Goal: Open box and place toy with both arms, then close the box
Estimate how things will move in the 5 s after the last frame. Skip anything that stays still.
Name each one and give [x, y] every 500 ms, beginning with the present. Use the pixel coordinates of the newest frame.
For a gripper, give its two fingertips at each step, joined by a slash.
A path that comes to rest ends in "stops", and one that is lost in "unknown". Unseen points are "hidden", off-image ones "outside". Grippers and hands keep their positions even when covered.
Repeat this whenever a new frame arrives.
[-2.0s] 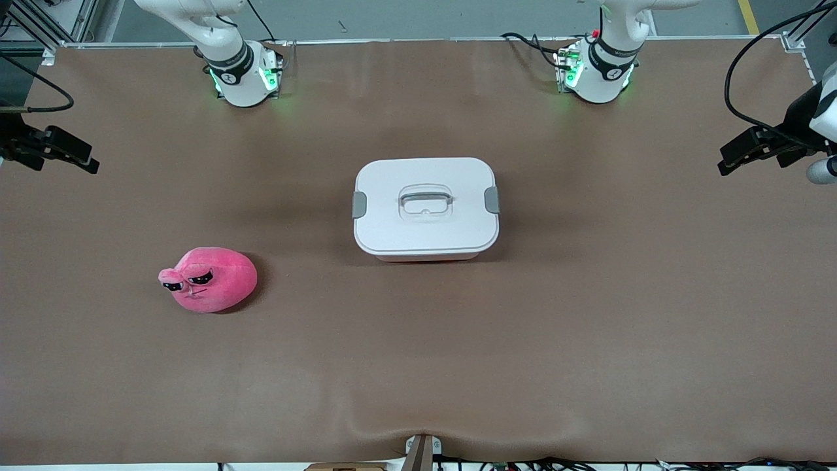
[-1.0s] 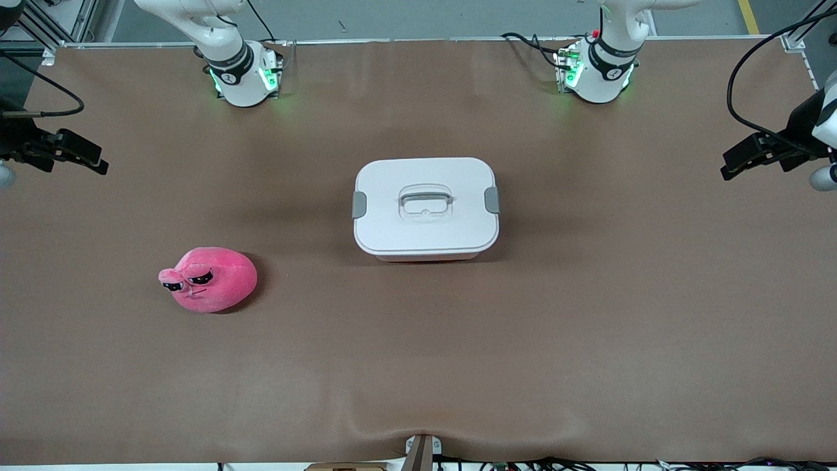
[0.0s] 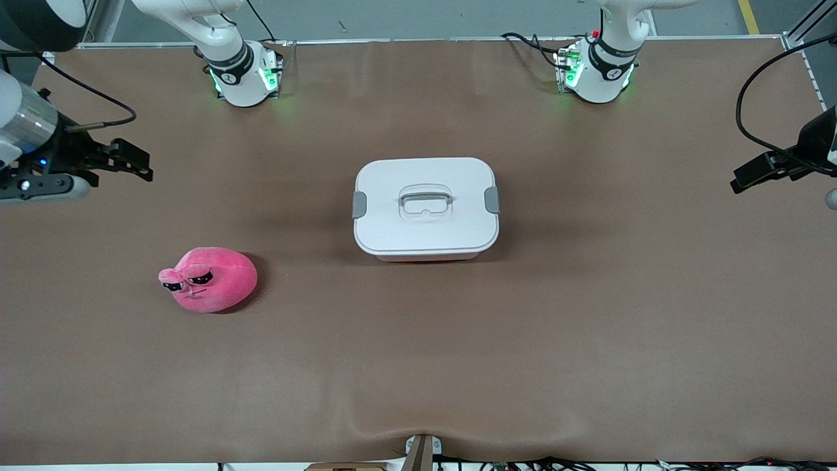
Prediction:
robot's left gripper: [736, 189]/[788, 177] [707, 204]/[750, 181] [653, 216]/[687, 184] [615, 224]/[643, 188] [575, 229]/[598, 190] [534, 234]/[549, 193] [517, 232]/[527, 191] [491, 230]/[498, 190] [480, 227]/[486, 187] [456, 234]/[458, 195] [435, 228]/[433, 192]
robot's right gripper: [99, 182]/[149, 177] [119, 214]/[166, 197] [122, 220]/[169, 204] [166, 240]/[209, 220] [174, 268]/[215, 250] [172, 271]/[212, 256] [176, 274]/[215, 259] [179, 275]/[217, 260] [181, 278]/[219, 263] stops

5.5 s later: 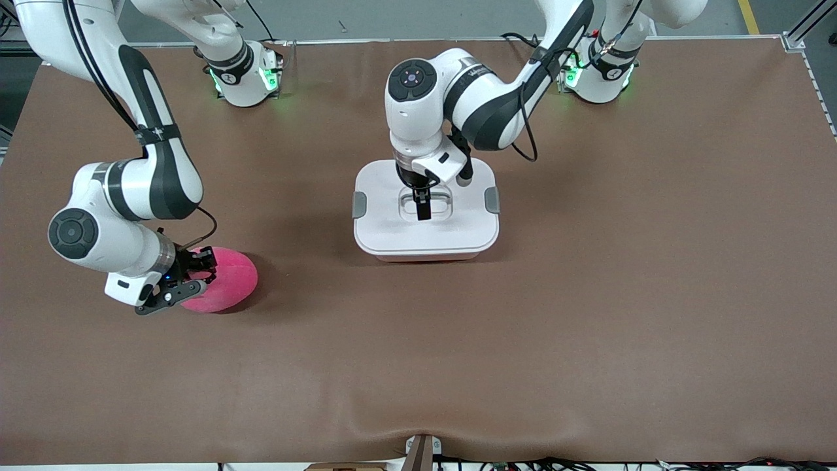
pink plush toy: [211, 280] [211, 280] [216, 280] [224, 283] [221, 292] [233, 278] [233, 276] [230, 278] [259, 273] [296, 244] [323, 213]
white box lid with grey handle: [426, 205] [426, 205] [426, 205] [426, 205] [426, 205] [425, 204] [425, 201] [432, 203] [473, 223] [536, 245] [588, 258]
robot's left gripper: [423, 217]/[418, 182] [427, 213]/[423, 180] [427, 209]/[425, 182] [425, 204]/[424, 193] [425, 199]/[424, 196] [424, 198]/[424, 195] [424, 195]/[424, 192] [430, 191]/[430, 189] [467, 212]/[466, 209] [544, 241]/[543, 238] [596, 251]/[595, 248]
robot's right gripper: [194, 276]/[211, 269] [198, 274]/[204, 271] [200, 274]/[205, 272] [204, 277]/[209, 274] [201, 275]/[204, 269] [217, 259]/[219, 253] [213, 258]/[214, 252] [213, 258]/[214, 252] [228, 254]/[229, 248] [296, 216]/[295, 211] [328, 179]/[327, 174]

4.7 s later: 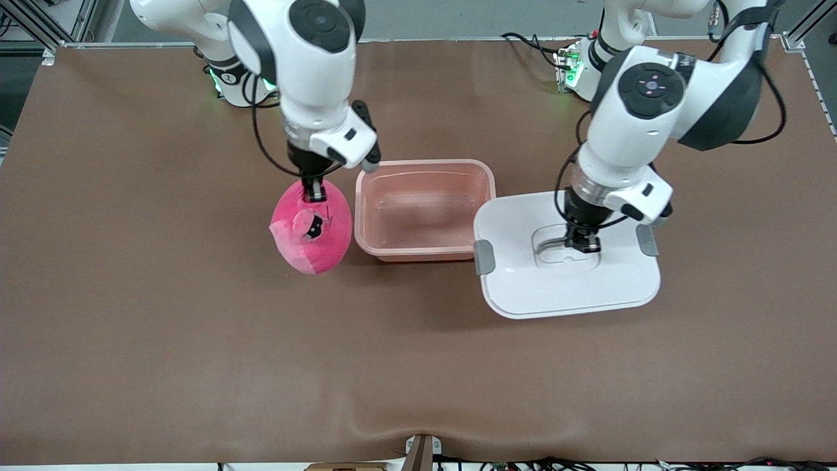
pink plush toy: [311, 226] [330, 204] [342, 194] [349, 193] [355, 193] [367, 195] [387, 201] [405, 208] [422, 214] stops
white box lid with grey handle: [566, 254] [602, 261] [616, 264] [617, 263] [620, 264] [623, 264] [612, 261] [598, 258] [584, 254] [540, 251] [497, 248]
robot's left gripper: [570, 246]/[569, 243] [609, 254]/[608, 251] [619, 256]/[618, 253] [619, 256]/[618, 253] [623, 257]/[622, 253] [626, 257]/[625, 254] [626, 257]/[625, 254] [623, 256]/[622, 253] [589, 247]/[588, 244] [542, 243]/[541, 240] [499, 242]/[499, 239]
robot's right gripper: [310, 199]/[309, 194] [331, 171]/[329, 166] [349, 159]/[348, 155] [353, 162]/[351, 157] [362, 162]/[361, 157] [382, 173]/[377, 154] [382, 157]/[374, 120] [256, 196]/[272, 152] [115, 227]/[153, 186] [47, 210]/[95, 175] [44, 183]/[97, 158]

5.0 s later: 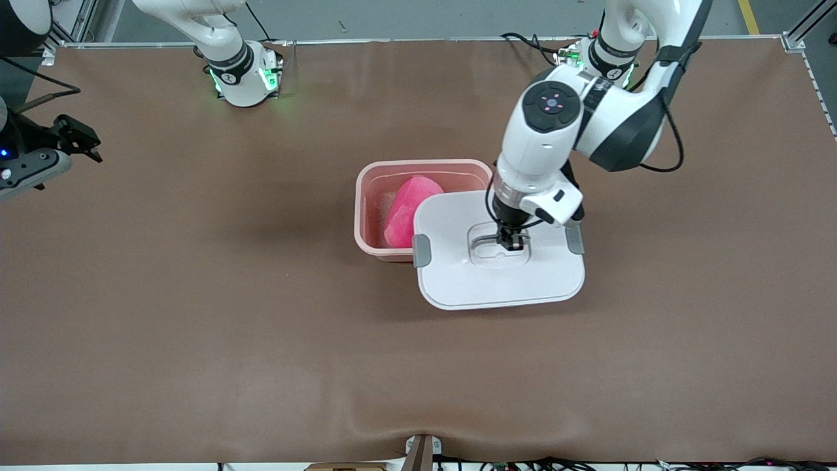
white box lid with grey handle: [498, 249] [479, 239] [459, 230] [443, 221] [429, 212] [428, 211] stops
robot's left gripper: [501, 242]/[501, 239] [471, 230]/[470, 227] [457, 222]/[457, 219] [434, 209]/[434, 206] [428, 206]/[428, 203] [427, 203]/[426, 201] stops
robot's right gripper: [44, 185]/[97, 159] [37, 152]/[87, 139] [49, 149]/[96, 144] [45, 139]/[97, 138] [41, 136]/[93, 137] [51, 154]/[103, 153] [42, 155]/[95, 152] [48, 148]/[100, 145] stops

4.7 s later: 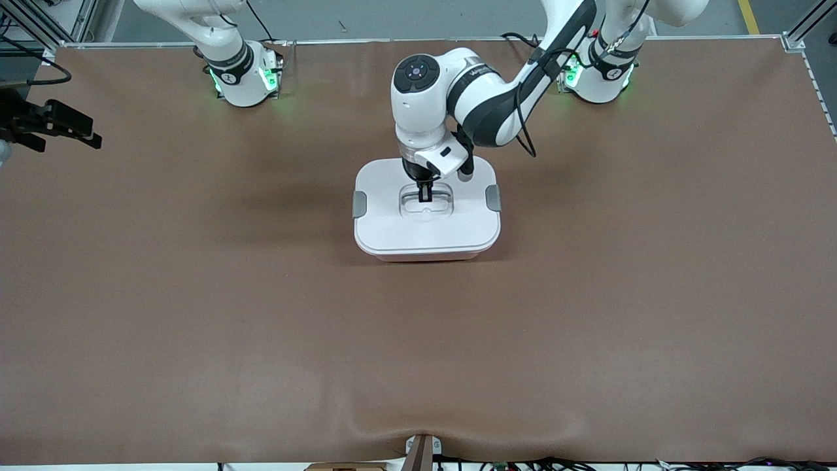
robot's left gripper: [425, 198]/[425, 195] [424, 200]/[424, 197] [424, 199]/[424, 197] [424, 199]/[424, 197] [423, 209]/[423, 183] [473, 230]/[477, 191] [550, 248]/[560, 206] [616, 258]/[636, 218] [678, 252]/[706, 217] [704, 186]/[751, 162] [746, 154]/[801, 143]
robot's right gripper: [46, 147]/[99, 144] [46, 147]/[99, 144] [46, 147]/[99, 144] [46, 147]/[99, 144] [47, 147]/[99, 144] [47, 146]/[99, 143] [58, 149]/[108, 145] [57, 154]/[106, 151] [30, 151]/[78, 152] [25, 151]/[73, 153] [24, 153]/[71, 155]

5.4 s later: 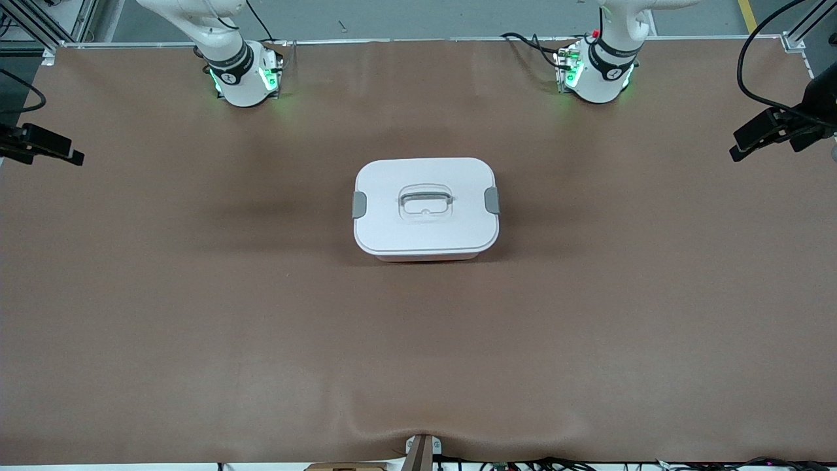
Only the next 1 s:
robot's right gripper: [33, 159]/[80, 160] [61, 166]/[112, 163] [64, 162]/[116, 159]

